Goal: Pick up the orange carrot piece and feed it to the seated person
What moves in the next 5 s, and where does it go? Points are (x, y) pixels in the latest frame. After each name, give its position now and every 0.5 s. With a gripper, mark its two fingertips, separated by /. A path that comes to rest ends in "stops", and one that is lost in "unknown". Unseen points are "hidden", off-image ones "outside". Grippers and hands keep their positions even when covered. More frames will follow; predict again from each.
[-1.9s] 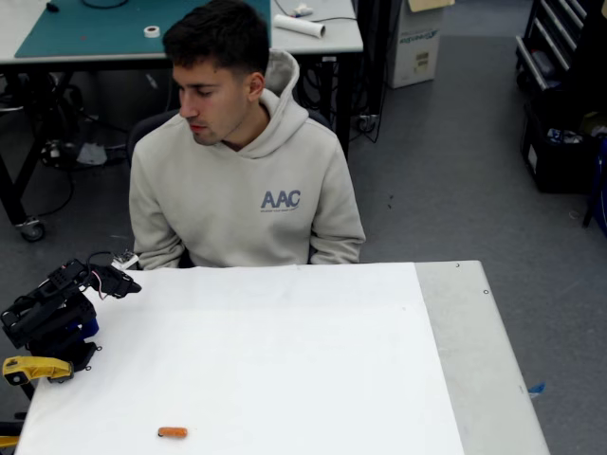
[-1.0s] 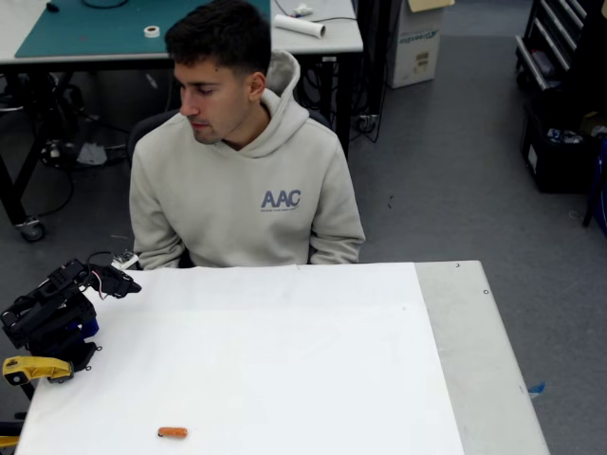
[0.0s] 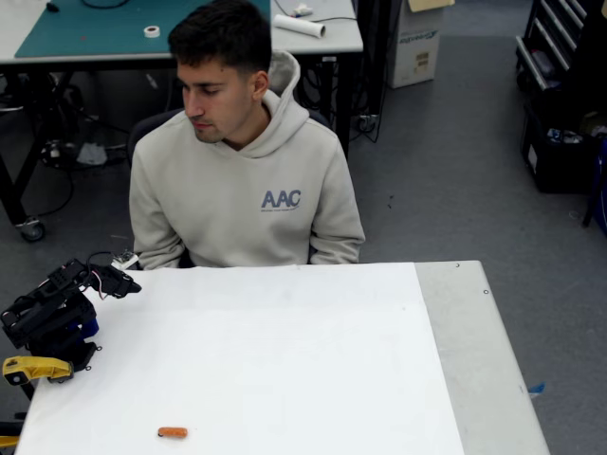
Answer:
gripper: (142, 289)/(142, 289) (142, 289)/(142, 289) (142, 289)/(142, 289) (141, 286)/(141, 286) (163, 291)/(163, 291) (184, 326)/(184, 326) (184, 365)/(184, 365) (172, 411)/(172, 411) (171, 418)/(171, 418) (169, 421)/(164, 430) (170, 421)/(164, 434)

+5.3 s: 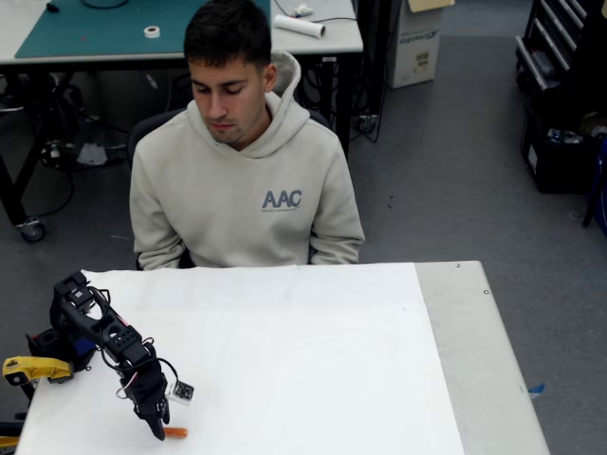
orange carrot piece: (173, 432) (172, 438) (171, 441) (178, 437) (196, 424) (244, 353) (270, 265) (263, 211) (245, 174) (231, 152) (229, 147)
gripper: (170, 423)/(164, 437) (173, 429)/(167, 442) (175, 436)/(170, 449) (174, 439)/(172, 444) (197, 430)/(196, 435) (246, 359)/(248, 359) (276, 265)/(278, 261) (267, 208)/(267, 204) (245, 171)/(245, 167) (233, 143)/(231, 139) (227, 135)/(225, 132)

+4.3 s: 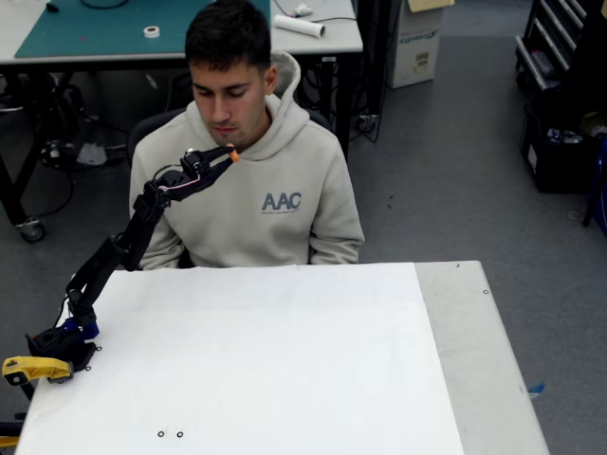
orange carrot piece: (232, 154) (230, 149) (228, 145) (227, 142) (226, 141) (225, 140) (225, 138) stops
gripper: (237, 153)/(236, 149) (232, 140)/(230, 136) (229, 138)/(227, 134) (232, 142)/(230, 138) (231, 141)/(229, 137) (231, 141)/(229, 135) (239, 147)/(235, 137) (242, 152)/(242, 151) (240, 150)/(240, 150) (231, 146)/(231, 146) (207, 165)/(207, 165)

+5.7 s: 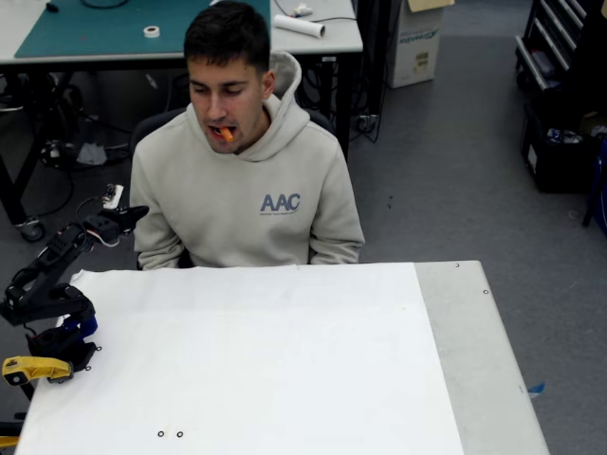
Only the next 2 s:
gripper: (151, 205)/(151, 205) (144, 228)/(144, 228) (141, 261)/(141, 261) (133, 281)/(133, 281) (133, 282)/(133, 282)

